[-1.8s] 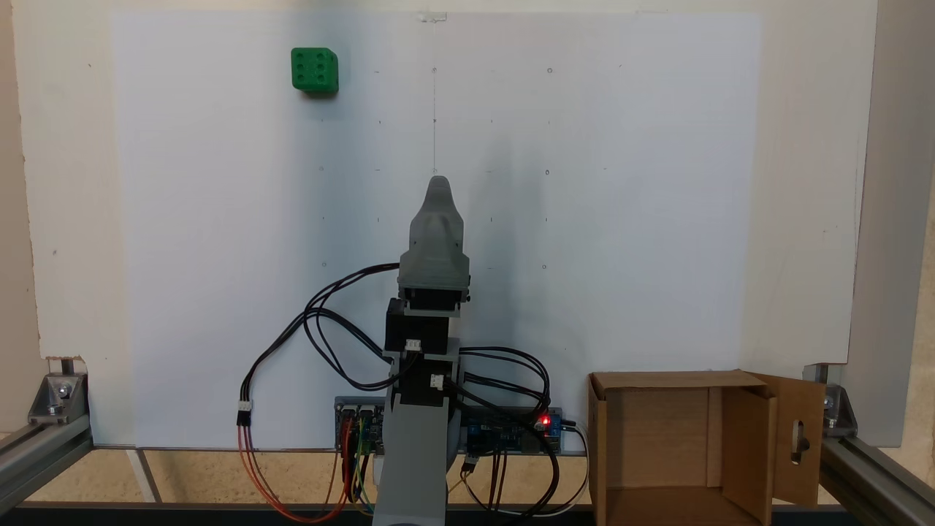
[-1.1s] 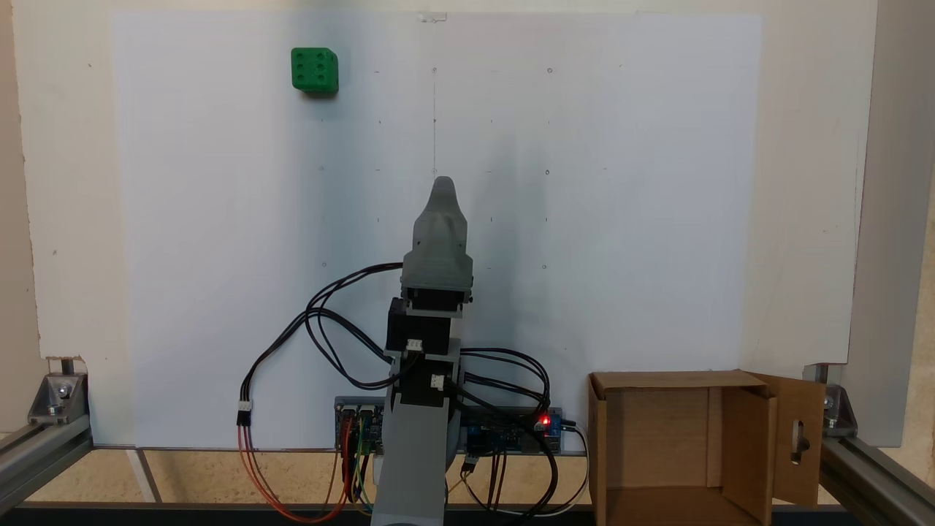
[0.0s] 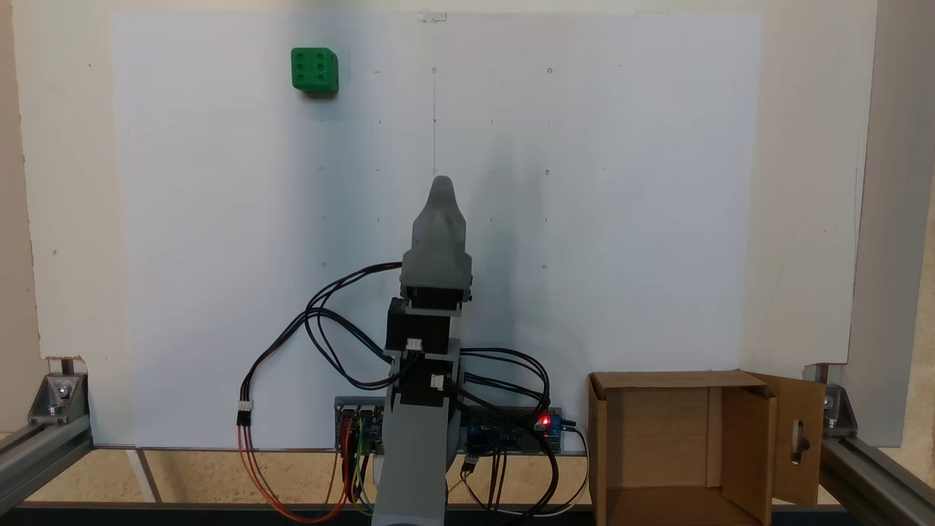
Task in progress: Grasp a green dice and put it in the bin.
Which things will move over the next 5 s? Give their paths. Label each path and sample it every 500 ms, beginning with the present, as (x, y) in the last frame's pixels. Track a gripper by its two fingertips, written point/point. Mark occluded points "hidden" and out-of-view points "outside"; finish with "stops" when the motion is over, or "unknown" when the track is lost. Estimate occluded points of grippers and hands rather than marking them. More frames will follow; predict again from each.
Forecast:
gripper: (426, 286)/(432, 236) (443, 154)/(446, 151) (444, 124)/(443, 156) (375, 85)/(387, 144) (253, 31)/(270, 101) outside/(243, 53) outside/(241, 22) outside/(251, 25) outside/(257, 20) outside/(258, 12) outside/(270, 17)

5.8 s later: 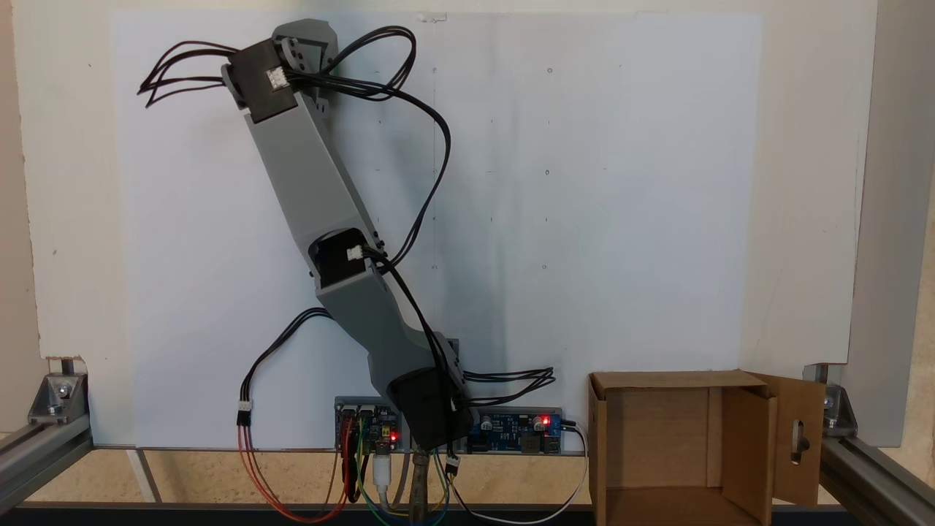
green dice: hidden hidden (314, 75) hidden hidden (633, 317) (672, 444) (684, 430) (686, 423) (687, 416) (688, 413)
gripper: outside/(285, 22) outside/(287, 21) outside/(288, 15) outside/(268, 22) (459, 51)/(442, 82) (767, 296)/(730, 305) (764, 465)/(729, 463) (783, 458)/(749, 457) (828, 508)/(753, 497) (842, 235)/(765, 255) (409, 40)/(420, 96)

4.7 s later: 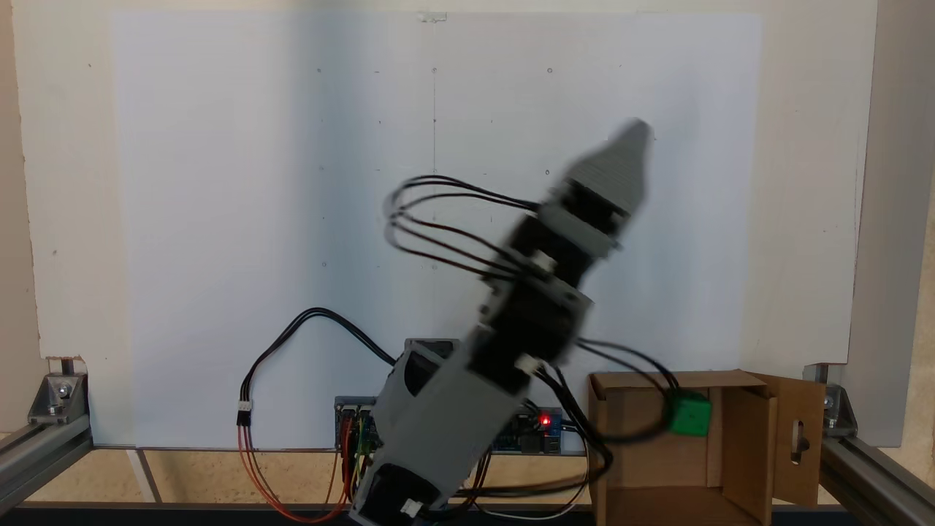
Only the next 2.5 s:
gripper: (693, 77)/(645, 126) (412, 80)/(423, 120) (445, 135)/(451, 147) (431, 189)/(440, 174) (420, 283)/(432, 231) (417, 314)/(430, 252)

